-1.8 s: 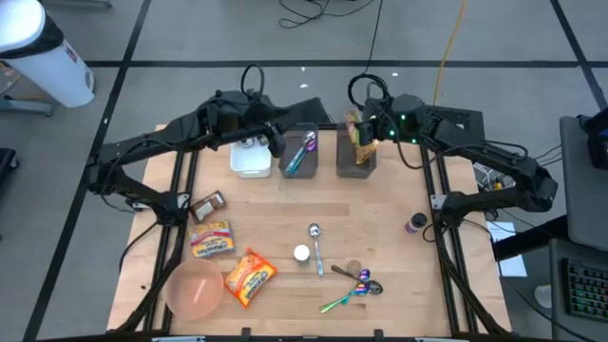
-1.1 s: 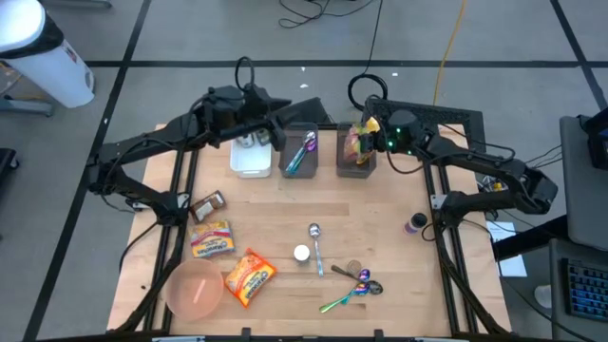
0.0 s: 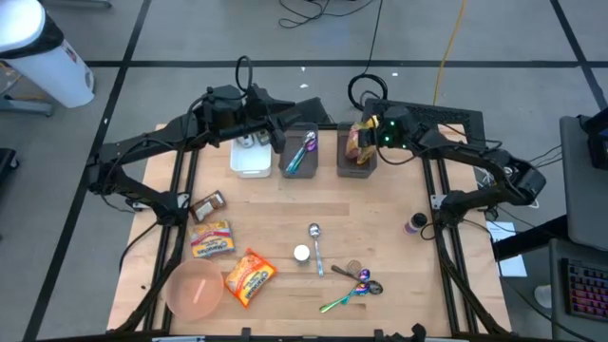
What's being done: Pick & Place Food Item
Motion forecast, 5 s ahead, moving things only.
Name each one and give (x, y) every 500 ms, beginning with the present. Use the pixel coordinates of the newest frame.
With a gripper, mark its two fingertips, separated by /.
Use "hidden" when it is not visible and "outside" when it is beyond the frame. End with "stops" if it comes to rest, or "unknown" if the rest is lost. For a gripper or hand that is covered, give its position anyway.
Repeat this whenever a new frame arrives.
robot's left gripper: (295, 103)/(302, 114) (296, 103)/(302, 114) (296, 104)/(302, 115) (296, 105)/(303, 116) (296, 105)/(303, 116) (276, 101)/(280, 111) (237, 103)/(240, 111) (238, 120)/(241, 126) stops
robot's right gripper: (360, 133)/(360, 133) (363, 132)/(363, 132) (364, 134)/(364, 134) (363, 132)/(363, 132) (360, 130)/(365, 129) (358, 117)/(362, 116) (341, 133)/(342, 128) (331, 156)/(331, 150) (331, 163)/(330, 157) stops

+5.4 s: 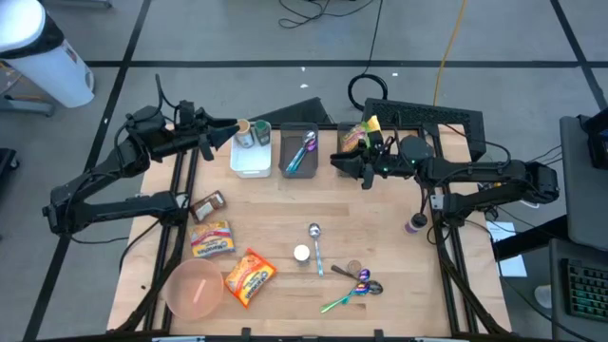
robot's left gripper: (238, 120)/(241, 126) (237, 116)/(239, 122) (241, 133)/(240, 140) (235, 151)/(234, 158) (237, 163)/(239, 171) (246, 160)/(247, 167) (264, 157)/(266, 163) (283, 172)/(284, 179) (282, 182)/(283, 189) stops
robot's right gripper: (331, 160)/(330, 156) (332, 148)/(333, 144) (333, 143)/(335, 140) (332, 150)/(333, 146) (333, 164)/(331, 159) (333, 195)/(328, 180) (359, 262)/(351, 242) (360, 269)/(350, 248) (359, 276)/(349, 257) stops

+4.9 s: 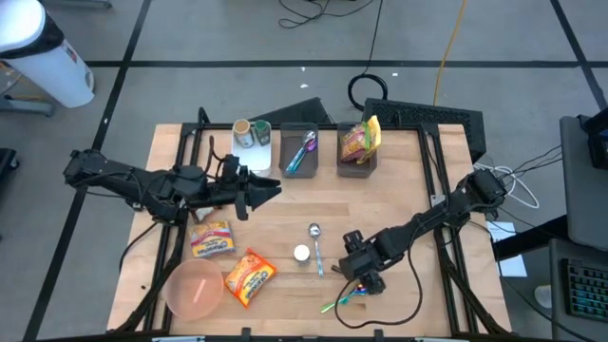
clear spice jar with brown top: hidden hidden hidden (353, 263) (353, 262) (353, 261) (353, 260) (353, 259) (353, 258) (350, 251) (342, 235)
robot's left gripper: (282, 183)/(283, 189) (282, 183)/(283, 189) (282, 183)/(283, 190) (282, 189)/(282, 196) (281, 190)/(282, 196) (281, 187)/(282, 192) (281, 187)/(282, 192) (281, 187)/(282, 192) (281, 186)/(282, 192) (285, 191)/(287, 197) (301, 194)/(303, 201)
robot's right gripper: (358, 277)/(351, 259) (355, 276)/(348, 258) (355, 275)/(348, 258) (358, 275)/(354, 258) (358, 271)/(356, 255) (353, 269)/(352, 253) (351, 268)/(351, 252) (348, 266)/(349, 254) (348, 266)/(348, 254) (343, 261)/(341, 251) (341, 250)/(336, 240)

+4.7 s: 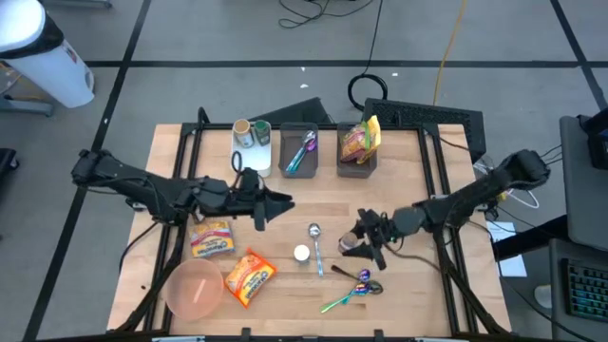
clear spice jar with brown top: (348, 243) (338, 230) (325, 228) (324, 225) (322, 217) (321, 217) (321, 217) (322, 217) (322, 218) (321, 215) (320, 208)
robot's left gripper: (294, 198)/(296, 204) (304, 183)/(307, 192) (326, 173)/(329, 182) (331, 193)/(333, 203) (329, 195)/(331, 205) (326, 195)/(329, 205) (326, 192)/(329, 202) (324, 201)/(327, 210) (317, 207)/(321, 216) (312, 211)/(315, 220) (311, 207)/(314, 216)
robot's right gripper: (342, 253)/(339, 243) (335, 243)/(330, 234) (322, 242)/(317, 233) (320, 235)/(316, 226) (318, 230)/(314, 221) (317, 226)/(313, 217) (317, 228)/(312, 219) (318, 228)/(314, 219) (320, 226)/(315, 218) (323, 222)/(318, 213) (322, 215)/(318, 206)

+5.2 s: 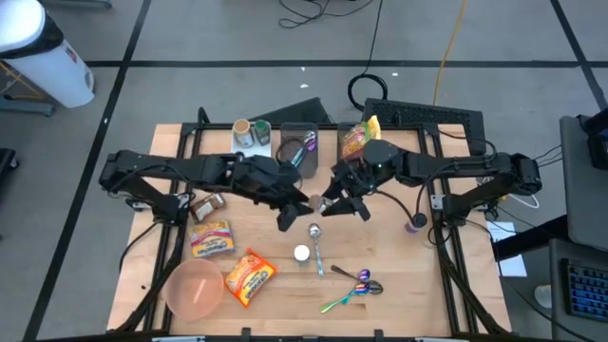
clear spice jar with brown top: (319, 204) (317, 178) (314, 152) (310, 149) (309, 157) stops
robot's left gripper: (311, 200)/(314, 210) (286, 154)/(289, 167) (276, 121)/(282, 139) (279, 116)/(281, 133) (305, 139)/(305, 153) (307, 147)/(307, 159) (309, 150)/(309, 164) (309, 149)/(310, 163) (313, 154)/(314, 165) stops
robot's right gripper: (321, 212)/(317, 203) (319, 184)/(313, 177) (318, 158)/(313, 152) (309, 157)/(307, 148) (309, 170)/(307, 160) stops

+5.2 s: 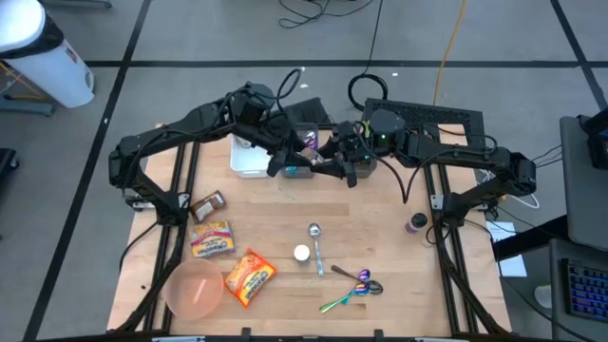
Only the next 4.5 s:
clear spice jar with brown top: (312, 157) (290, 147) (268, 136) (248, 144) (240, 152) (245, 147) stops
robot's left gripper: (312, 154)/(311, 164) (309, 153)/(308, 163) (271, 128)/(275, 138) (244, 141)/(250, 148) (242, 155)/(249, 161) (241, 150)/(250, 154) (242, 144)/(252, 146) (250, 143)/(259, 147) (248, 144)/(256, 149) (239, 148)/(248, 152)
robot's right gripper: (311, 168)/(309, 158) (312, 166)/(309, 153) (313, 154)/(312, 141) (313, 150)/(313, 138) (308, 150)/(313, 138) (316, 153)/(321, 144) stops

